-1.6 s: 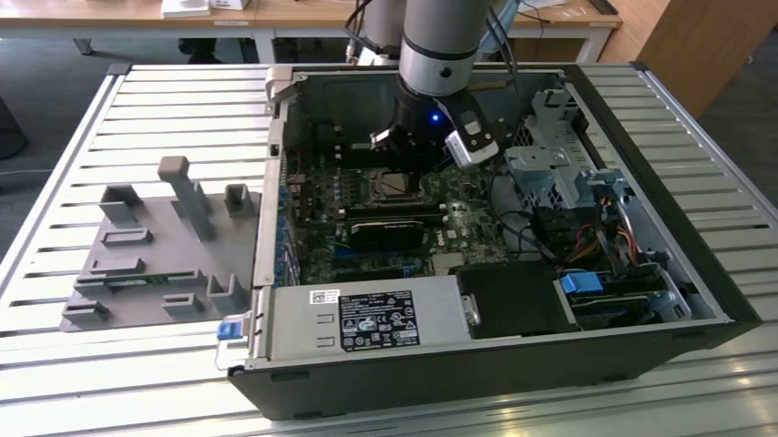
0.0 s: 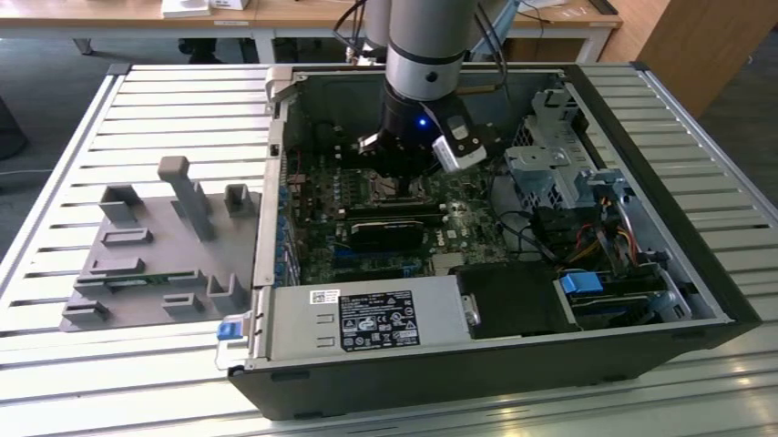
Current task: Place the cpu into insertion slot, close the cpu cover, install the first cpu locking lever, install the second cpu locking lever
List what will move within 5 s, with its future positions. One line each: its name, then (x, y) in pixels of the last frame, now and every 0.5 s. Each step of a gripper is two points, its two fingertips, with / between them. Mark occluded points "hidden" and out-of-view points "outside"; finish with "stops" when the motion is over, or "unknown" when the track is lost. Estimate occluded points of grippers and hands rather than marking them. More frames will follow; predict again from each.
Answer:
gripper: (403, 199)/(402, 199) (402, 198)/(401, 198) (398, 200)/(398, 200) (394, 203)/(393, 203) (393, 206)/(392, 206) (392, 202)/(391, 202) (389, 206)/(389, 206) (385, 208)/(384, 208) stops

